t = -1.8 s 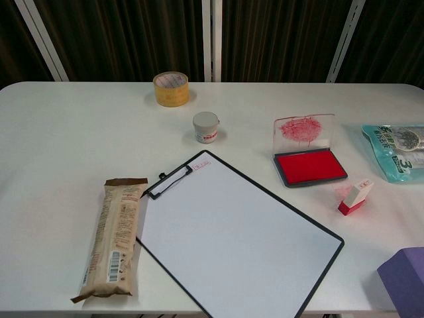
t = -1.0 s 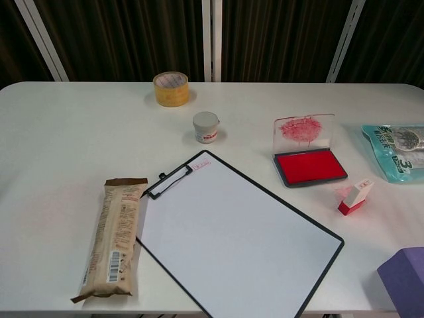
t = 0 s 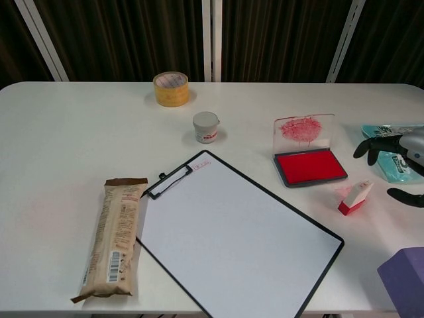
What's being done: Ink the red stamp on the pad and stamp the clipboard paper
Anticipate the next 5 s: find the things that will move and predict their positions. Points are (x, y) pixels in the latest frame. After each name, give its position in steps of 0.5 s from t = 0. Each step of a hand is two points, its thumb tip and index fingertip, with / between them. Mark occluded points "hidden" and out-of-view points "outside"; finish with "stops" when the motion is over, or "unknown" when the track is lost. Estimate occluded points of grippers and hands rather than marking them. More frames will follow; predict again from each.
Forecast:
red and white stamp: (355, 197) (355, 197) (355, 197) (354, 196) (351, 180) (337, 156) (324, 155) (321, 156) (318, 156) (318, 156) (305, 140)
robot hand: (388, 191)/(370, 164) (364, 198)/(350, 184) (360, 199)/(352, 184) (357, 199)/(352, 186) (353, 183)/(346, 172) (338, 158)/(332, 148) (324, 156)/(317, 147) (320, 158)/(313, 149) (317, 160)/(309, 150) (316, 160)/(309, 151) (303, 144)/(296, 133)

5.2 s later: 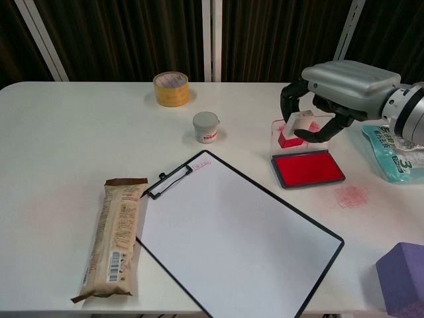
red and white stamp: (296, 129) (245, 148) (221, 154) (212, 158) (211, 161) (210, 162) (209, 163) (209, 163) (209, 160) (243, 93) (405, 119)
purple foam cube: (415, 283) (399, 271) (391, 265) (387, 263) (386, 263) (385, 263) (385, 263) (385, 263) (384, 263) (384, 267) (384, 267)
robot hand: (295, 133)/(288, 121) (246, 151)/(237, 142) (223, 157)/(213, 149) (213, 161)/(203, 153) (211, 163)/(202, 155) (211, 165)/(201, 157) (210, 166)/(200, 158) (210, 168)/(200, 160) (209, 163)/(199, 155) (244, 98)/(235, 87) (410, 123)/(401, 113)

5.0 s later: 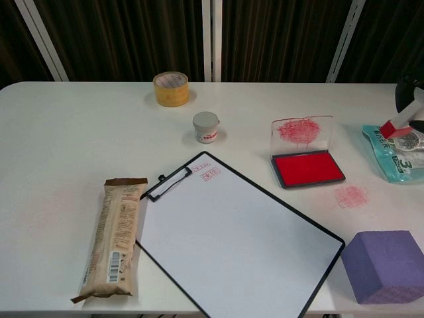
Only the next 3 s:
red and white stamp: (405, 119) (388, 185) (370, 189) (362, 192) (366, 197) stops
robot hand: (410, 123)/(401, 113) (390, 191)/(380, 181) (371, 194)/(362, 185) (364, 197)/(354, 188) (366, 205)/(358, 192) (377, 194)/(361, 172) (405, 148)/(379, 120)

